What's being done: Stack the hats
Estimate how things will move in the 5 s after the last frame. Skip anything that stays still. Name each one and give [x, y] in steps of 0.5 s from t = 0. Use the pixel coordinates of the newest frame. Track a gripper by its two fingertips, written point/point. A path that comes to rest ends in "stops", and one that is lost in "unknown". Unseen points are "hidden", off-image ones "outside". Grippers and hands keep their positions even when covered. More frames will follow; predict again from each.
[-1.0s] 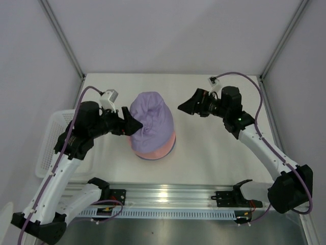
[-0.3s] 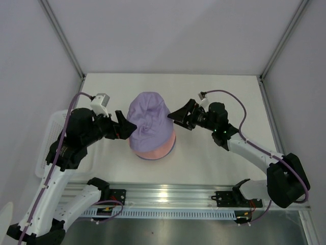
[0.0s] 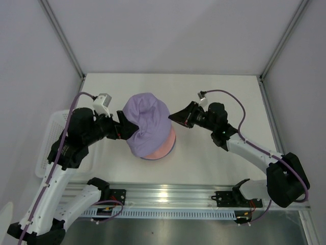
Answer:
purple bucket hat: [147, 125] [147, 123] [153, 122] [154, 123] [154, 125] [154, 126] [154, 124] [152, 128] [149, 131] [149, 131] [153, 130]
robot's left gripper: [122, 124]/[138, 126] [112, 122]/[129, 122] [106, 121]/[118, 114] [121, 114]/[129, 107] [128, 109]/[135, 105] [134, 107]/[136, 106] [132, 106]/[132, 106] [122, 112]/[122, 112] [125, 117]/[125, 117] [127, 124]/[127, 124] [124, 138]/[124, 138]
robot's right gripper: [169, 116]/[170, 117] [172, 110]/[172, 110] [179, 114]/[179, 114] [176, 119]/[176, 119] [174, 121]/[174, 121] [174, 120]/[174, 120] [177, 115]/[177, 115] [177, 114]/[177, 114] [174, 118]/[174, 118] [172, 122]/[172, 122] [177, 127]/[181, 127]

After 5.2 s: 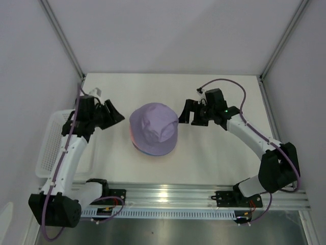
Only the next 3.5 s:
robot's left gripper: [116, 122]/[124, 118] [126, 116]/[134, 113] [130, 118]/[135, 115] [134, 117]/[134, 117] [135, 127]/[135, 127] [123, 124]/[134, 117] [84, 106]/[104, 102] [84, 119]/[104, 116]
robot's right gripper: [178, 121]/[191, 123] [193, 102]/[206, 104] [188, 108]/[201, 111] [182, 108]/[194, 110] [182, 107]/[194, 109] [185, 106]/[199, 107] [215, 88]/[234, 91] [223, 100]/[243, 104]

